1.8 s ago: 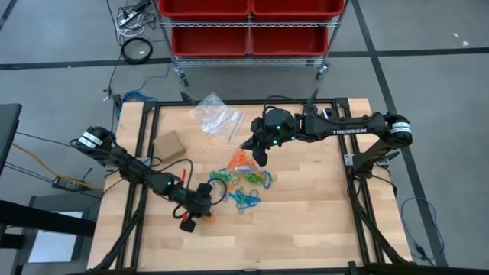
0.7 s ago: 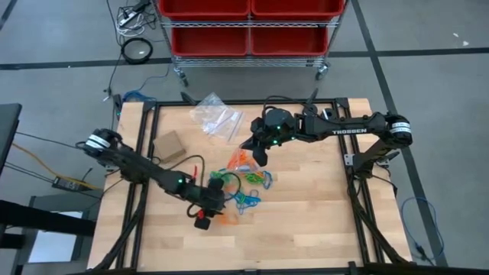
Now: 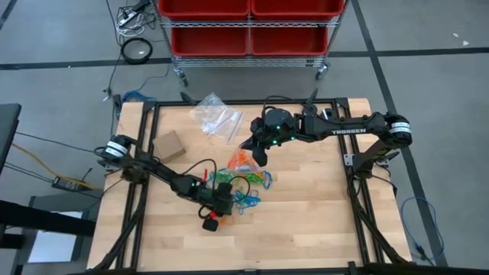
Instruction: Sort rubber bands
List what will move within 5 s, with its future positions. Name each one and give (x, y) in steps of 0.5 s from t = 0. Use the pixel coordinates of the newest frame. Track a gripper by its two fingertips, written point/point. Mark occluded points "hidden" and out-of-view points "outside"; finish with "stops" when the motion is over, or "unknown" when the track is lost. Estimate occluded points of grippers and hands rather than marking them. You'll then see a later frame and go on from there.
orange rubber band: (227, 220) (234, 200) (241, 181) (248, 170) (251, 170) hidden hidden (236, 164) (232, 177) (229, 186) (228, 188)
robot's left gripper: (231, 214)/(231, 215) (235, 205)/(235, 205) (241, 171)/(241, 171) (251, 165)/(251, 165) (256, 169)/(256, 170) (249, 159)/(249, 159) (245, 157)/(244, 160) (239, 151)/(241, 158) (228, 167)/(229, 175) (239, 151)/(239, 154) (248, 156)/(248, 159)

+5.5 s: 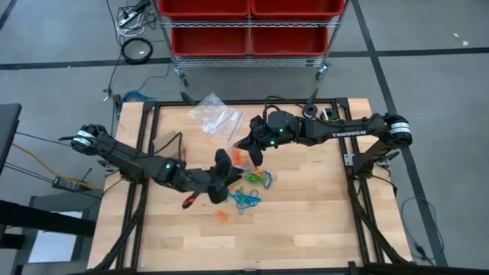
clear zip bag with orange bands: (241, 158) (241, 158) (242, 158) (239, 159) (237, 164) (235, 170) stops
robot's left gripper: (244, 170)/(242, 175) (241, 168)/(239, 174) (243, 157)/(241, 162) (235, 163)/(235, 163) (232, 160)/(232, 160) (226, 165)/(226, 165) (226, 167)/(226, 167) (229, 170)/(229, 170) (232, 170)/(232, 170) (226, 169)/(226, 169) (229, 167)/(229, 167)
robot's right gripper: (234, 146)/(234, 146) (234, 144)/(234, 144) (234, 145)/(234, 145) (233, 145)/(233, 144) (237, 147)/(238, 141) (239, 149)/(239, 142) (248, 177)/(244, 170) (249, 175)/(245, 167) (252, 176)/(249, 168) (247, 169)/(247, 167) (247, 170)/(247, 169)

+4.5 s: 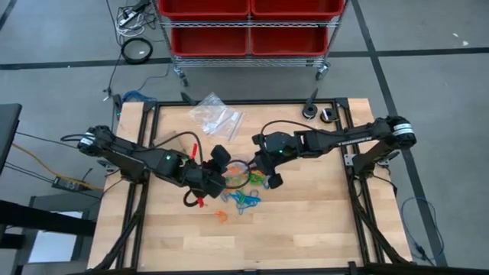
clear zip bag with orange bands: (237, 168) (237, 172) (237, 172) (237, 171) (236, 170) (236, 169) (237, 166) (239, 161) (251, 165) stops
robot's left gripper: (226, 169)/(226, 169) (229, 167)/(229, 167) (228, 168)/(228, 168) (228, 169)/(228, 169) (228, 169)/(228, 169) (229, 166)/(229, 166) (231, 169)/(228, 173) (234, 164)/(230, 177) (222, 185)/(219, 196) (219, 202)/(216, 212) (218, 208)/(215, 218)
robot's right gripper: (247, 169)/(247, 167) (247, 170)/(247, 169) (246, 174)/(243, 166) (246, 173)/(243, 164) (243, 172)/(240, 164) (247, 171)/(247, 170) (248, 166)/(248, 166) (255, 154)/(255, 154) (264, 158)/(264, 158) stops

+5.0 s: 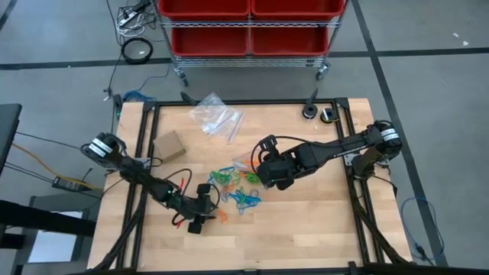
orange rubber band: (222, 216) (225, 216) (231, 189) (243, 154) (247, 157) (244, 170) stops
robot's left gripper: (218, 208)/(215, 218) (222, 215)/(222, 215) (228, 189)/(228, 189) (240, 151)/(240, 151) (245, 151)/(245, 155) (244, 151)/(245, 162) (227, 191)/(225, 201) (225, 186)/(224, 195) (227, 191)/(227, 191) (232, 193)/(232, 193) (234, 187)/(234, 187)

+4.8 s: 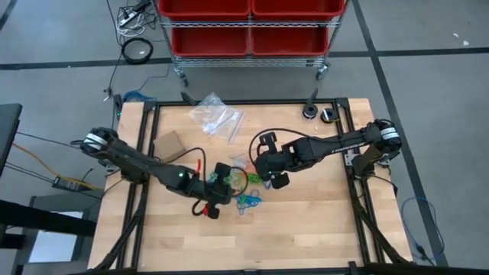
orange rubber band: hidden hidden (231, 189) hidden hidden hidden (239, 192) (229, 200) (225, 203) stops
robot's left gripper: (234, 191)/(234, 191) (234, 183)/(234, 183) (230, 188)/(227, 197) (232, 187)/(230, 196) (234, 192)/(234, 194) (235, 196)/(235, 196) (240, 189)/(240, 189) (242, 178)/(242, 178) (228, 199)/(225, 208) (223, 199)/(220, 207) (225, 205)/(225, 207)

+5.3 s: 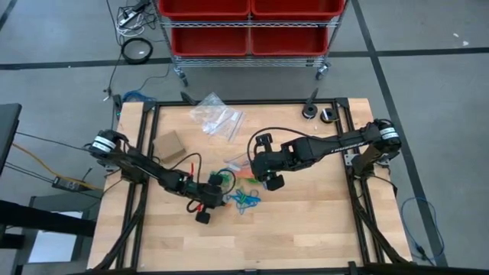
clear zip bag with orange bands: (242, 167) (242, 167) (242, 167) (242, 167) (243, 167) (248, 163) (253, 159) (256, 154) (259, 147) (258, 150) (255, 152)
orange rubber band: (225, 203) (231, 202) (233, 196) (241, 170) (244, 163) (249, 163) (253, 163) (257, 159) (260, 152) (259, 154) (255, 155)
orange rubber band: (244, 173) (244, 173) (244, 173) (244, 173) (244, 173) (249, 169) (253, 165) (257, 159) (260, 152) (259, 154) (255, 155)
blue rubber band: (225, 198) (227, 205) (228, 210) stops
robot's left gripper: (225, 205)/(225, 205) (229, 201)/(229, 201) (234, 193)/(234, 193) (242, 162)/(242, 162) (244, 158)/(244, 160) (244, 155)/(243, 166) (234, 154)/(234, 165) (240, 172)/(238, 182) (253, 168)/(252, 176) (252, 171)/(252, 173) (246, 174)/(246, 175)
robot's right gripper: (256, 161)/(256, 161) (256, 162)/(256, 162) (256, 162)/(256, 162) (254, 162)/(254, 162) (254, 162)/(254, 162) (256, 161)/(256, 161) (267, 155)/(267, 155) (271, 140)/(271, 140) (269, 138)/(269, 138) (269, 140)/(269, 140) (269, 149)/(269, 149)

